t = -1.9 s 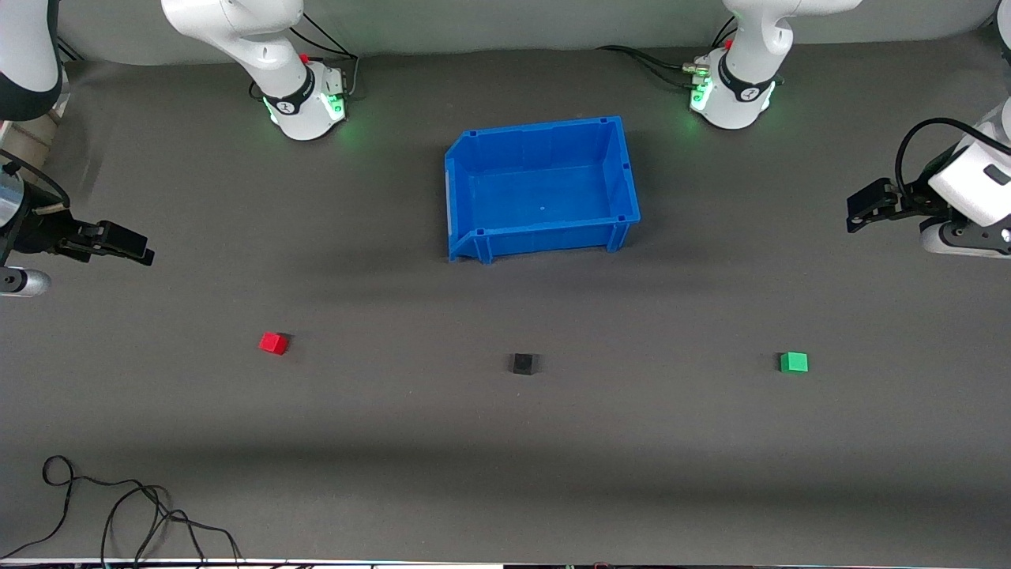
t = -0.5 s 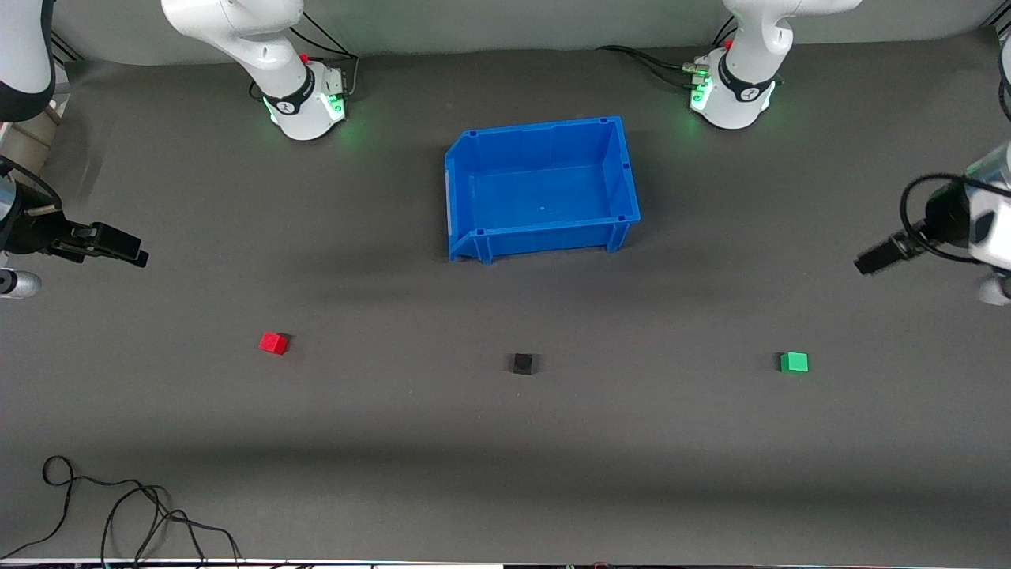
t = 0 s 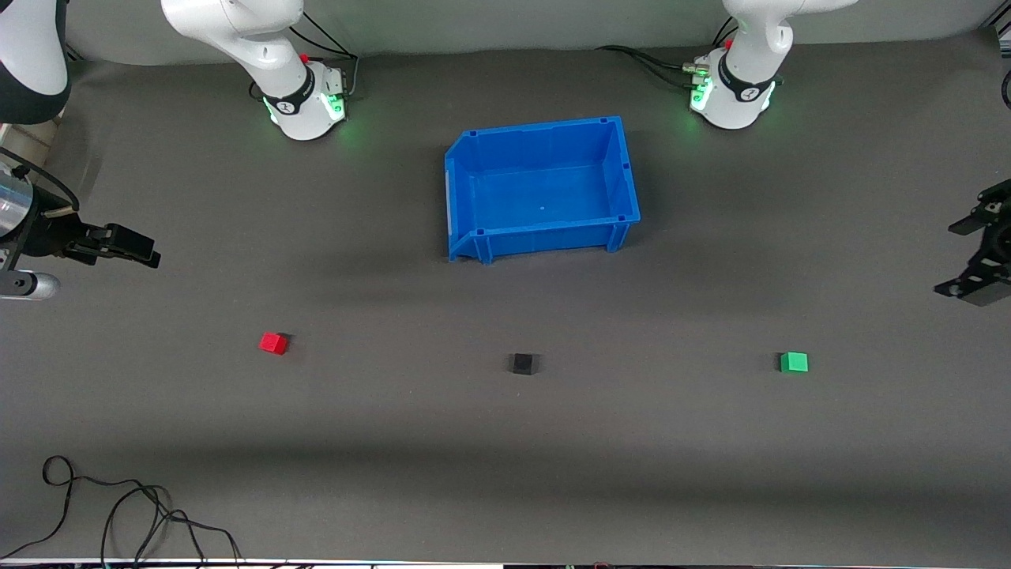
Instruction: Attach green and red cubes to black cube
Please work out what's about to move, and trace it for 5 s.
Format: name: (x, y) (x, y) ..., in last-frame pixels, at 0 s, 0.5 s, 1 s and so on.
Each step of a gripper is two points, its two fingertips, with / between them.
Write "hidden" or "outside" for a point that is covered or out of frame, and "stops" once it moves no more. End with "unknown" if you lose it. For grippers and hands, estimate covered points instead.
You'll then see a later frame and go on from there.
red cube: (273, 343) (273, 343) (273, 343) (273, 343) (273, 343) (273, 343) (273, 343) (274, 343) (276, 343) (278, 343) (298, 355)
green cube: (793, 362) (793, 362) (793, 362) (793, 362) (793, 362) (793, 362) (793, 362) (792, 363) (791, 366) (790, 368) (712, 365)
robot's left gripper: (940, 291)/(954, 235) (956, 303)/(943, 244) (914, 359)/(899, 305) (863, 383)/(855, 334) (836, 387)/(830, 342) (819, 385)/(813, 342) (805, 386)/(799, 343) (800, 381)/(796, 348) (797, 374)/(795, 356) (790, 381)/(787, 361) (687, 391)/(682, 371)
robot's right gripper: (98, 260)/(156, 262) (101, 263)/(158, 265) (129, 288)/(183, 291) (183, 318)/(228, 323) (218, 335)/(258, 343) (236, 347)/(274, 356) (246, 348)/(283, 357) (263, 346)/(299, 356) (256, 346)/(292, 357) (269, 348)/(288, 354) (269, 351)/(284, 356)

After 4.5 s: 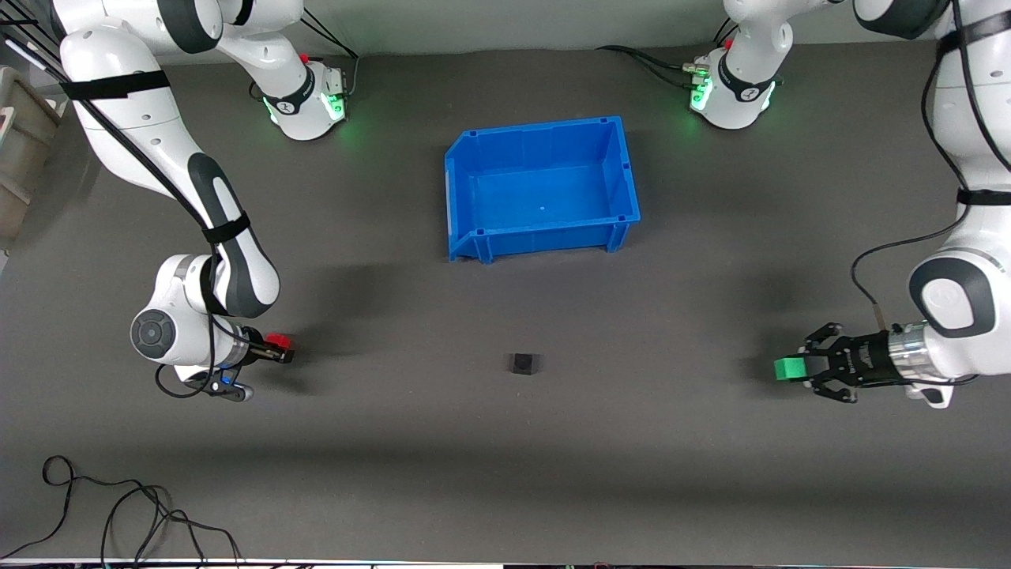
red cube: (278, 343) (299, 355) (319, 367) (348, 377) (404, 381) (454, 381) (488, 371) (494, 367) stops
green cube: (790, 368) (712, 365) (634, 361) (571, 360) (558, 367) (547, 370) (539, 366) stops
robot's left gripper: (790, 381)/(787, 361) (686, 391)/(682, 371) (598, 374)/(597, 354) (562, 369)/(563, 351) (552, 378)/(553, 360) (548, 384)/(549, 366) (539, 376)/(540, 359) stops
robot's right gripper: (269, 348)/(287, 354) (269, 351)/(284, 356) (295, 358)/(304, 371) (354, 373)/(355, 392) (408, 379)/(405, 398) (458, 375)/(454, 393) (488, 365)/(486, 383) stops

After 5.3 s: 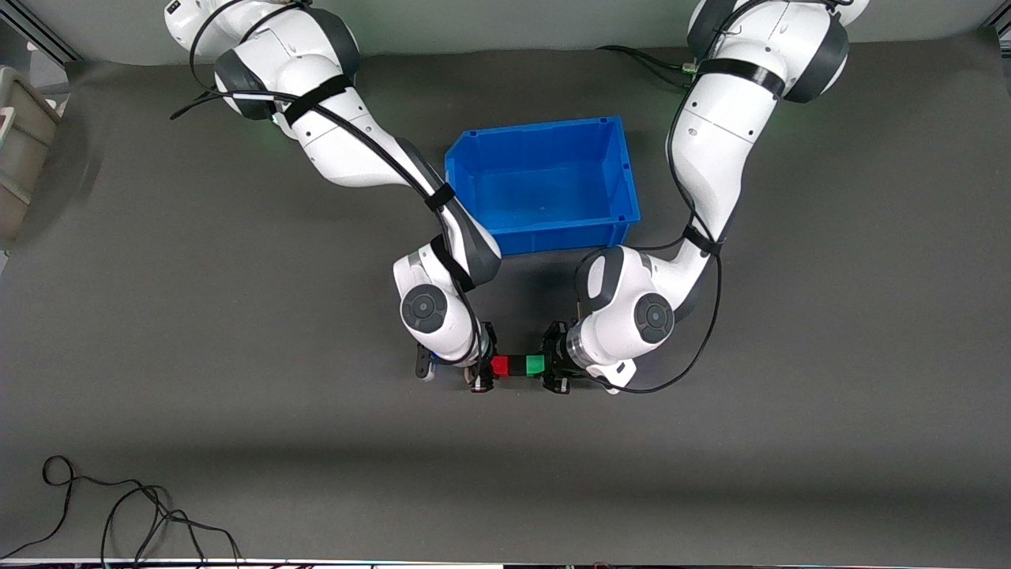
robot's left gripper: (535, 376)/(535, 358) (536, 375)/(535, 357) (536, 375)/(536, 357) (541, 389)/(542, 347) (628, 411)/(630, 366) (754, 379)/(777, 338) (835, 310)/(879, 282) (865, 262)/(921, 250) (865, 229)/(933, 227) (862, 218)/(932, 219) (865, 215)/(935, 218)
robot's right gripper: (496, 360)/(494, 378) (496, 359)/(495, 377) (495, 353)/(493, 388) (468, 341)/(471, 388) (317, 269)/(340, 321) (123, 223)/(172, 250) (97, 277)/(152, 288) (95, 269)/(149, 279) (88, 269)/(142, 280) (56, 257)/(110, 267) (70, 255)/(123, 264)

